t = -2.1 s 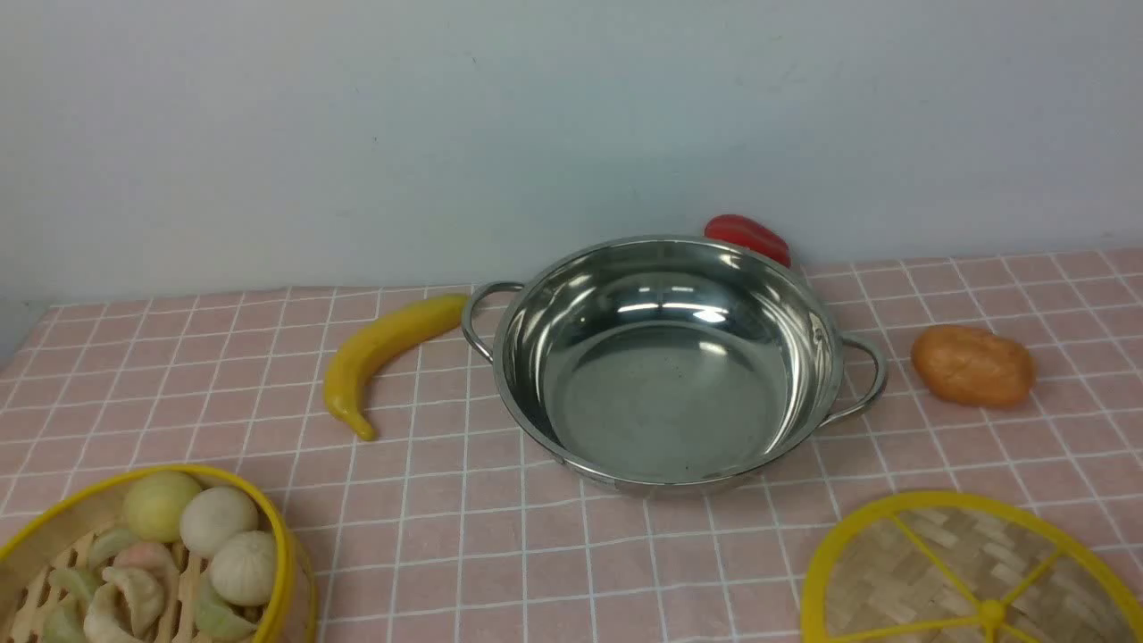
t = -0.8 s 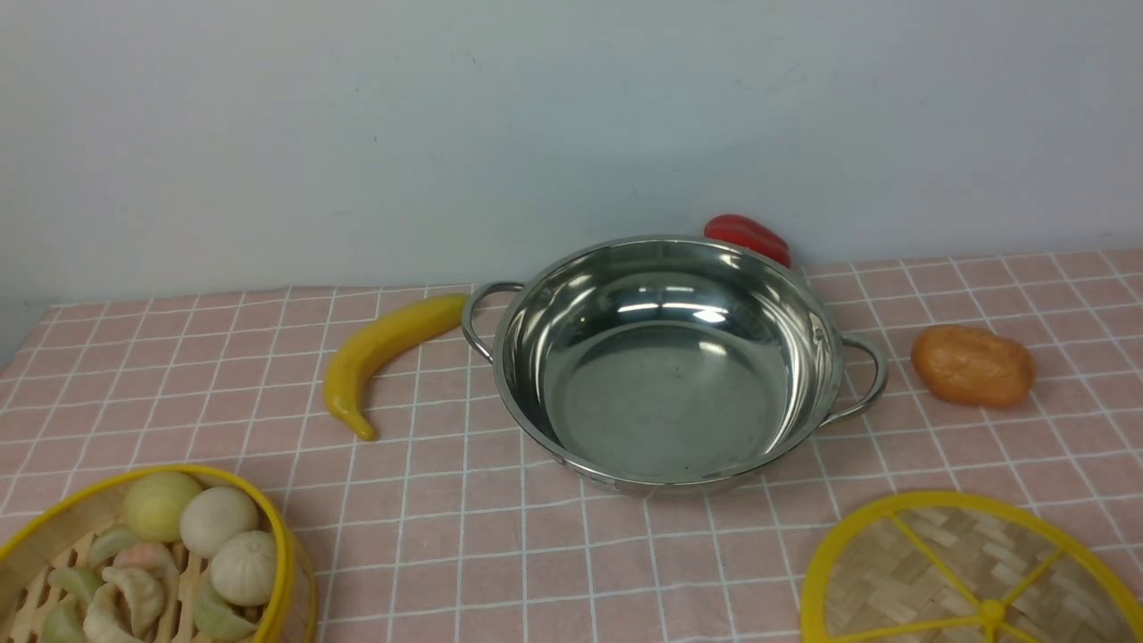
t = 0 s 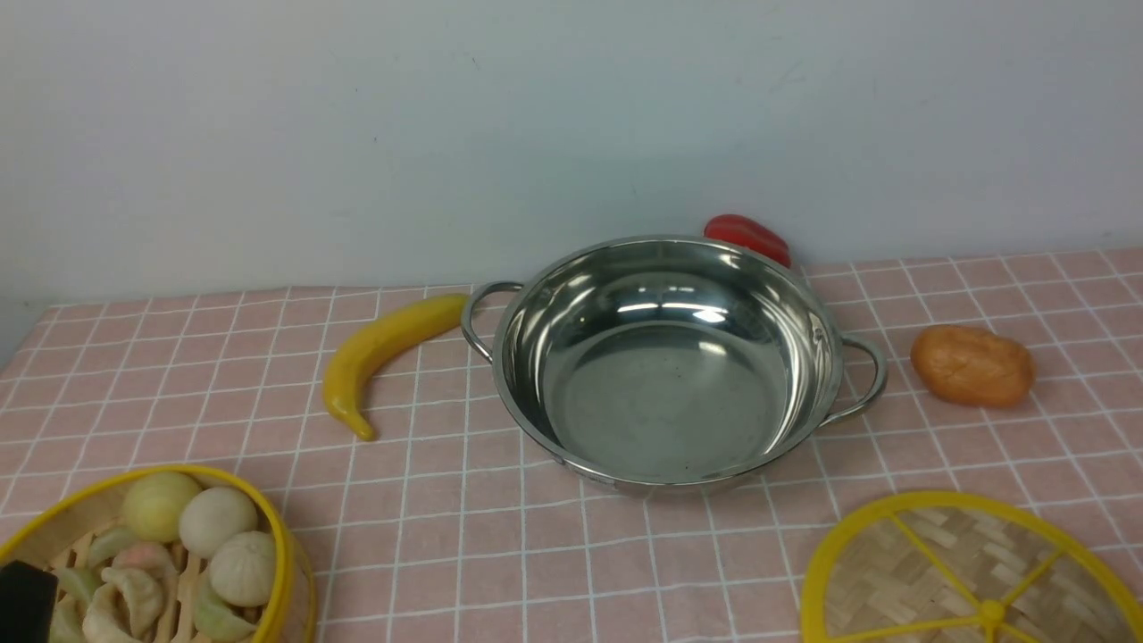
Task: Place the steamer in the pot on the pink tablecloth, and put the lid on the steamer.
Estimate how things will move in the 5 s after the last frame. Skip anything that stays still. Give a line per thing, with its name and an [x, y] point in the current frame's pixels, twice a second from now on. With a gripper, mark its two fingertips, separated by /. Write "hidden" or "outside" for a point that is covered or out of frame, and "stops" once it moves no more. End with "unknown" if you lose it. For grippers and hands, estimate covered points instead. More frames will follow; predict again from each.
yellow-rimmed bamboo steamer with dumplings: [143, 593] [143, 593] [143, 593] [143, 593] [168, 492] [199, 367] [287, 265] [604, 259] [616, 287] [632, 304] [641, 326]
robot's left gripper: [1, 593]/[32, 574] outside outside outside outside outside [335, 341]/[337, 349] [600, 362]/[601, 370] [627, 421]/[628, 428] [651, 397]/[652, 403] [656, 447]/[657, 453]

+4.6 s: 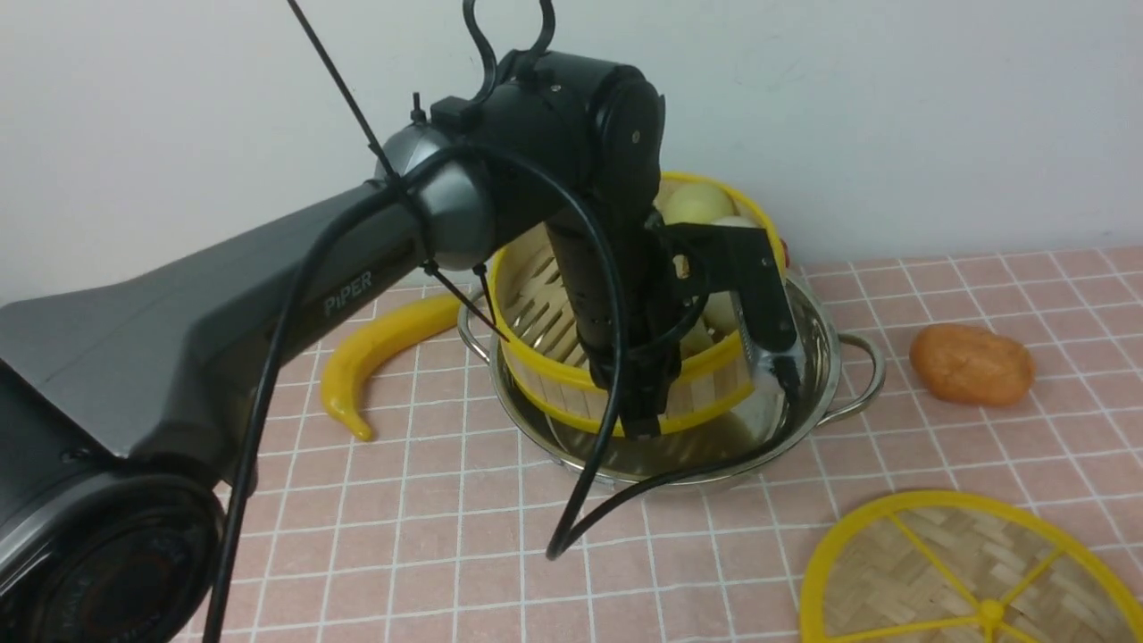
yellow-rimmed bamboo steamer with dumplings: [636, 304] [642, 332] [648, 361] stops
robot's left gripper: [650, 397]/[651, 404] [660, 448]/[660, 454] [657, 418]/[663, 461] [642, 104]/[664, 132] outside outside [39, 527]/[49, 528] outside stops

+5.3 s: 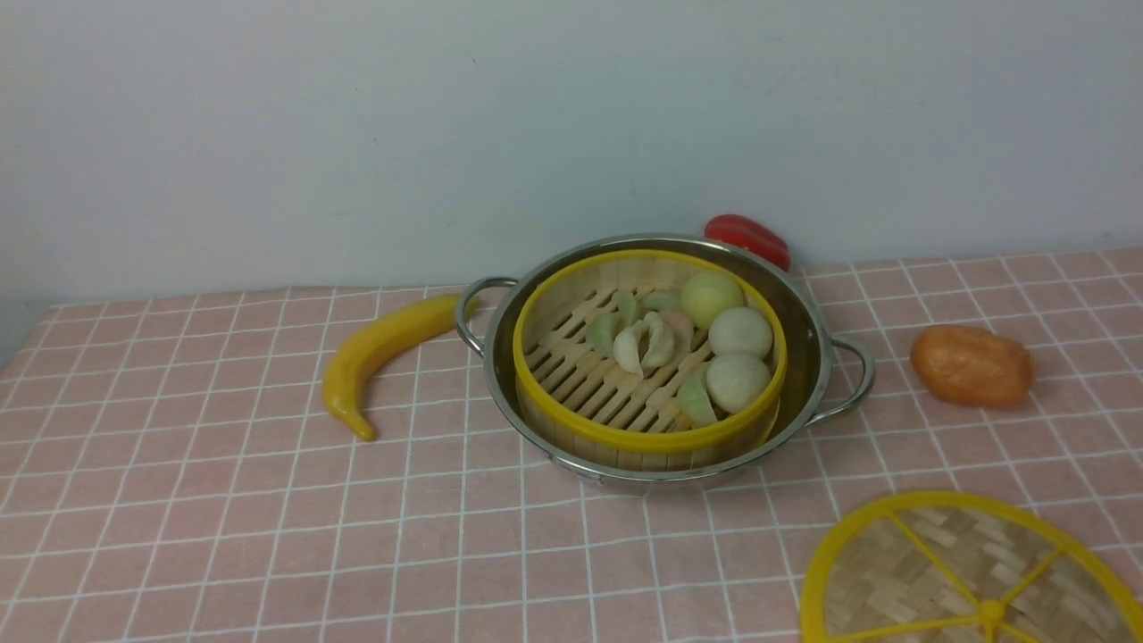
yellow-rimmed woven bamboo lid: [979, 611] [979, 611] [979, 611] [979, 611] [988, 591] [836, 323] [664, 286] [663, 302] [661, 320] [653, 335] [650, 342]
robot's right gripper: outside [1014, 542]/[1050, 534] [985, 605]/[1018, 589] [980, 629]/[1014, 613] [992, 596]/[1016, 588] [880, 303]/[901, 292] [684, 263]/[699, 249] [676, 278]/[690, 264] [665, 288]/[679, 274] [648, 300]/[661, 288] [642, 304]/[655, 291]

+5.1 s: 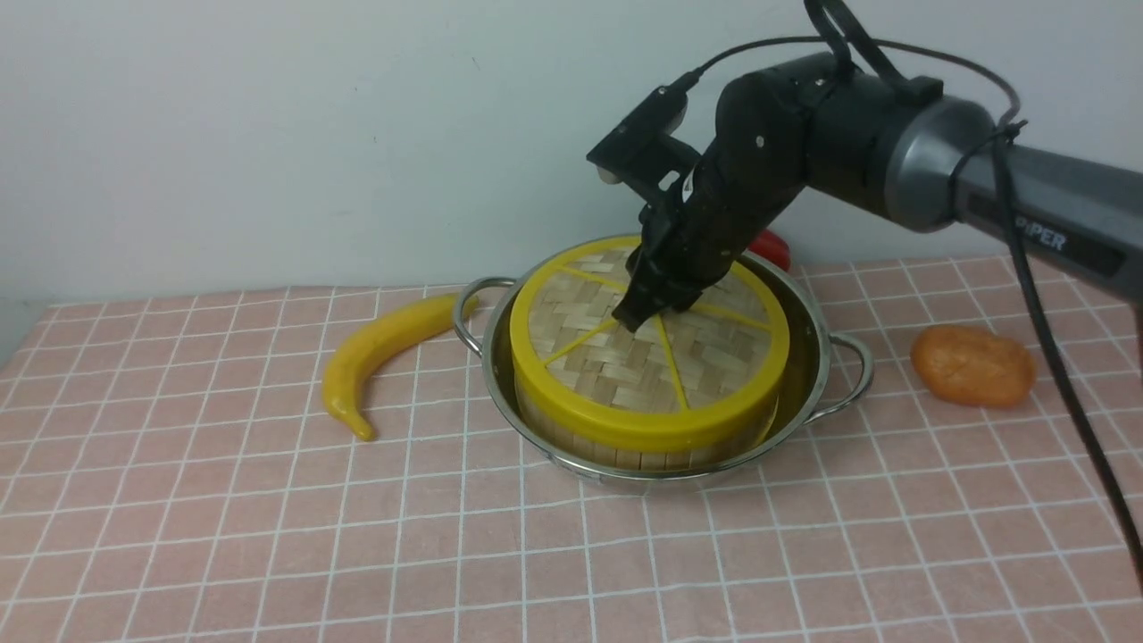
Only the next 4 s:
robot's right gripper: [641, 304]/[657, 289] [716, 92]/[756, 66] outside outside outside outside outside outside outside

